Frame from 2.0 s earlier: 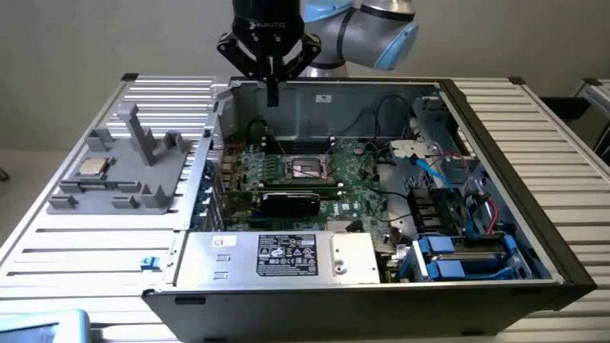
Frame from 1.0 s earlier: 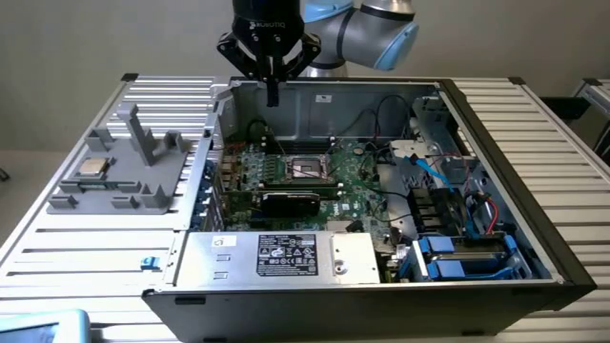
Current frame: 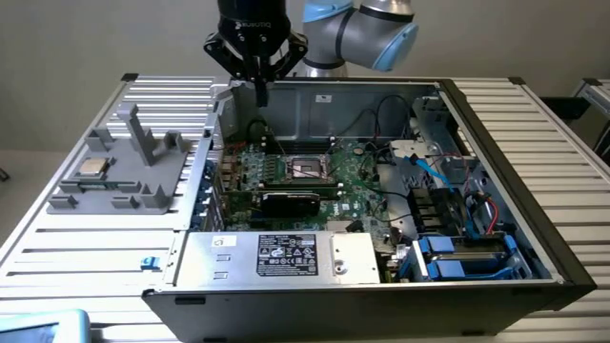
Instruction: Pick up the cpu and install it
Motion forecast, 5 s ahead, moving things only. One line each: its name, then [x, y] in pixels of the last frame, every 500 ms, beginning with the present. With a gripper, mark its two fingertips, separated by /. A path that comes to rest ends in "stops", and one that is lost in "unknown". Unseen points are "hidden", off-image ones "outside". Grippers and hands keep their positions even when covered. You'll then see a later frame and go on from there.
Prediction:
gripper: [263, 103]/[262, 103] [247, 103]/[246, 103] [231, 104]/[230, 104] [215, 104]/[214, 104] [199, 104]/[198, 104] [184, 105]/[182, 105] [168, 106]/[167, 106] [151, 106]/[150, 106] [136, 106]/[135, 106] [123, 103]/[121, 103] [109, 103]/[109, 103]

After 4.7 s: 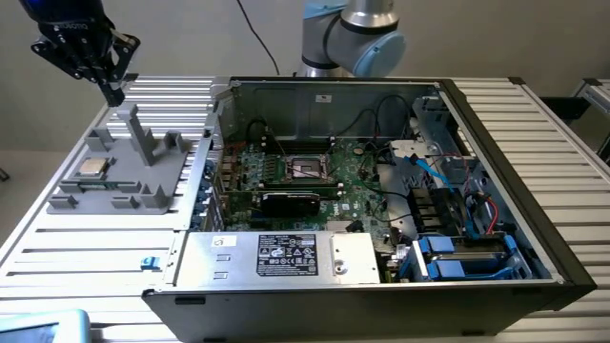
gripper: [117, 103]/[116, 103] [104, 104]/[103, 104] [91, 105]/[90, 105] [79, 105]/[78, 105] [70, 104]/[69, 104] [65, 102]/[65, 102] [61, 102]/[61, 102] [57, 103]/[56, 103] [54, 101]/[54, 101] stops

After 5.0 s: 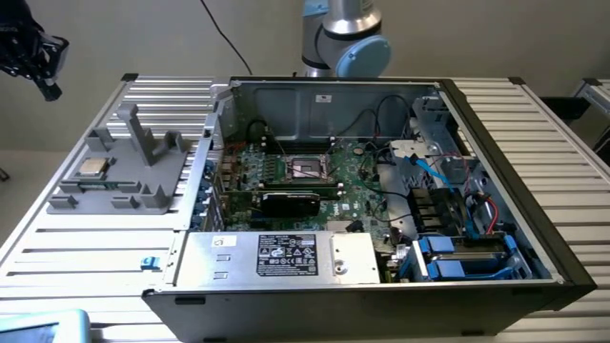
gripper: [55, 97]/[54, 97] [55, 97]/[54, 97] [55, 97]/[54, 97] [55, 97]/[54, 97] [57, 97]/[52, 97] [63, 96]/[45, 97] [69, 95]/[37, 95] [73, 95]/[34, 96] [75, 100]/[37, 101] [77, 105]/[40, 105] [80, 109]/[43, 110]

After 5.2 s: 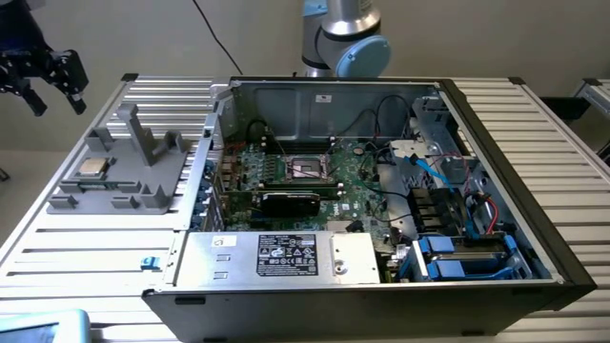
gripper: [80, 111]/[43, 111] [81, 114]/[44, 115] [79, 118]/[42, 119] [81, 123]/[44, 123] [83, 127]/[47, 127] [85, 131]/[49, 132] [86, 134]/[50, 136] [87, 137]/[51, 138] [88, 140]/[53, 141] [90, 144]/[55, 145] [93, 148]/[58, 149]

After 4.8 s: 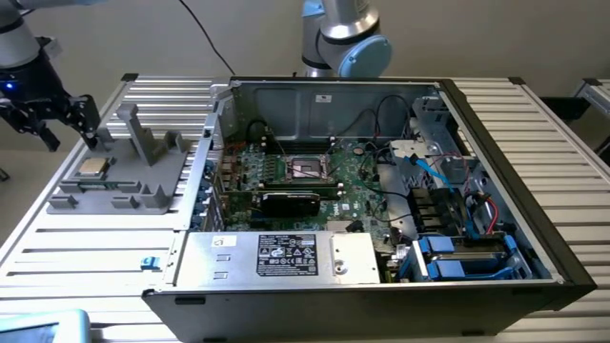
gripper: [92, 146]/[57, 147] [95, 150]/[60, 151] [97, 153]/[63, 154] [99, 157]/[65, 158] [102, 160]/[68, 161] [104, 162]/[71, 163] [104, 163]/[71, 163] [103, 164]/[70, 164] [106, 163]/[70, 164] [110, 165]/[73, 166] [111, 165]/[74, 166]

